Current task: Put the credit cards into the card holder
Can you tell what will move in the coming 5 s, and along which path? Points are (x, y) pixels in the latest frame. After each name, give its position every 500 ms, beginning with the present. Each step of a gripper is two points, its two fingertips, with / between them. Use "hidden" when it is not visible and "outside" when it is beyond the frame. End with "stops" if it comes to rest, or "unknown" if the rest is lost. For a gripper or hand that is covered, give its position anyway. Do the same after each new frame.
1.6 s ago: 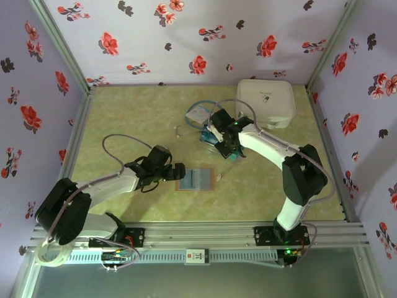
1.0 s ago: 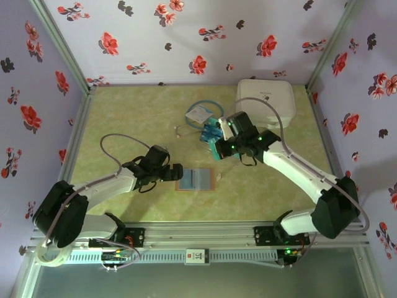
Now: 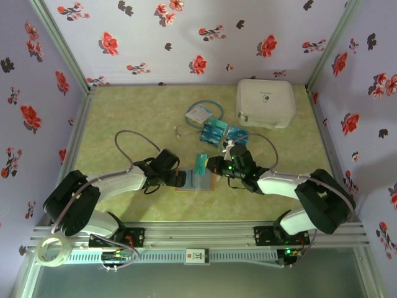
teal credit card: (201, 164) (200, 167) (199, 170) (197, 172) (196, 175) (195, 177) (195, 178) (194, 179) stops
robot's left gripper: (160, 175)/(181, 178) (158, 175)/(179, 178) (158, 176)/(179, 179) (158, 176)/(179, 179) (158, 176)/(179, 179) (158, 176)/(179, 179) (158, 176)/(179, 179) (158, 176)/(179, 179) (158, 176)/(179, 179) (153, 172)/(174, 172) (146, 178)/(168, 178)
robot's right gripper: (206, 163)/(206, 163) (203, 166)/(204, 166) (204, 168)/(205, 168) (203, 170)/(203, 170) (202, 173)/(203, 173) (203, 176)/(203, 177) (203, 179)/(203, 179) (201, 178)/(201, 178) (196, 177)/(198, 178) (193, 171)/(200, 172) (200, 174)/(200, 174)

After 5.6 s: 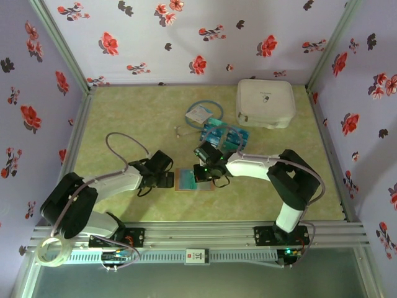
teal credit card: (191, 179) (188, 180) (184, 180) (184, 180) (184, 180) (184, 180) (184, 180) stops
robot's left gripper: (147, 179)/(168, 179) (148, 178)/(170, 179) (149, 178)/(170, 179) (147, 177)/(169, 178) (147, 177)/(168, 178) (150, 178)/(172, 178) (150, 180)/(172, 180) (150, 179)/(171, 180) (150, 179)/(171, 180) (150, 179)/(171, 180) (139, 176)/(161, 173)
robot's right gripper: (197, 177)/(197, 177) (194, 177)/(194, 177) (187, 176)/(187, 176) (190, 175)/(190, 175) (192, 176)/(196, 175) (202, 171)/(209, 171) (201, 171)/(208, 171) (200, 173)/(208, 173) (197, 174)/(204, 175) (185, 173)/(192, 174) (175, 175)/(182, 176)

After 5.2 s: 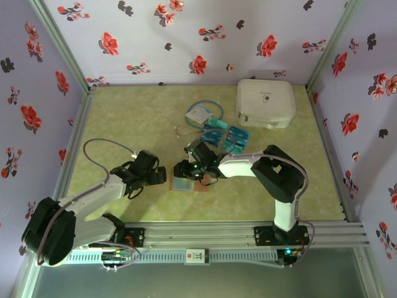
robot's right gripper: (175, 174)/(181, 175) (177, 153)/(195, 152) (207, 132)/(228, 126) (210, 138)/(217, 134) stops

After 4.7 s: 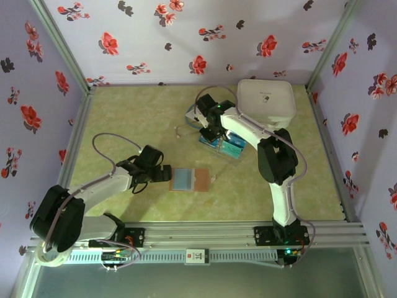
blue credit card: (209, 140) (209, 140) (208, 139) (208, 138) (205, 137) (203, 146) (201, 159) (199, 165) (198, 169) (194, 172) (194, 173)
robot's left gripper: (145, 174)/(167, 172) (145, 174)/(167, 172) (145, 174)/(167, 172) (145, 174)/(167, 172) (145, 175)/(167, 173) (148, 175)/(169, 175) (153, 176)/(174, 180) (155, 176)/(176, 180) (156, 176)/(177, 180) (154, 175)/(175, 179) (152, 177)/(174, 180)
robot's right gripper: (210, 139)/(214, 136) (210, 137)/(214, 134) (210, 138)/(212, 136) (210, 138)/(210, 137) (207, 137)/(208, 137) (204, 141)/(205, 141) (207, 160)/(207, 161) (204, 166)/(204, 166) (203, 171)/(203, 171) (199, 173)/(199, 173) (198, 174)/(198, 174)

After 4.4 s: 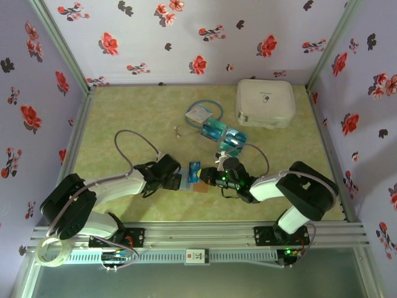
blue credit card: (194, 172) (194, 173) (193, 175) (193, 175) (192, 176) (192, 178) stops
robot's right gripper: (199, 173)/(199, 173) (198, 174)/(198, 174) (197, 175)/(197, 175) (198, 177)/(198, 177) (197, 178)/(197, 178) (196, 179)/(196, 179) stops

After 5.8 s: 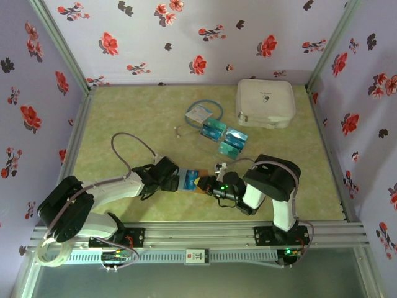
brown card holder with clear sleeves: (189, 180) (189, 180) (189, 180) (189, 180) (188, 180) (187, 179) (189, 180) (201, 183) stops
blue credit card: (191, 180) (191, 180) (191, 180) (190, 180) (190, 180) (189, 179) (190, 179) (200, 182) stops
robot's right gripper: (196, 182)/(196, 182) (196, 182)/(196, 182) (196, 182)/(196, 182) (195, 182)/(195, 183) (195, 183)/(195, 183) (190, 180)/(193, 182) (184, 177)/(195, 182) (192, 179)/(210, 181) (211, 168)/(215, 168) (214, 174)/(214, 174) (213, 180)/(213, 180)

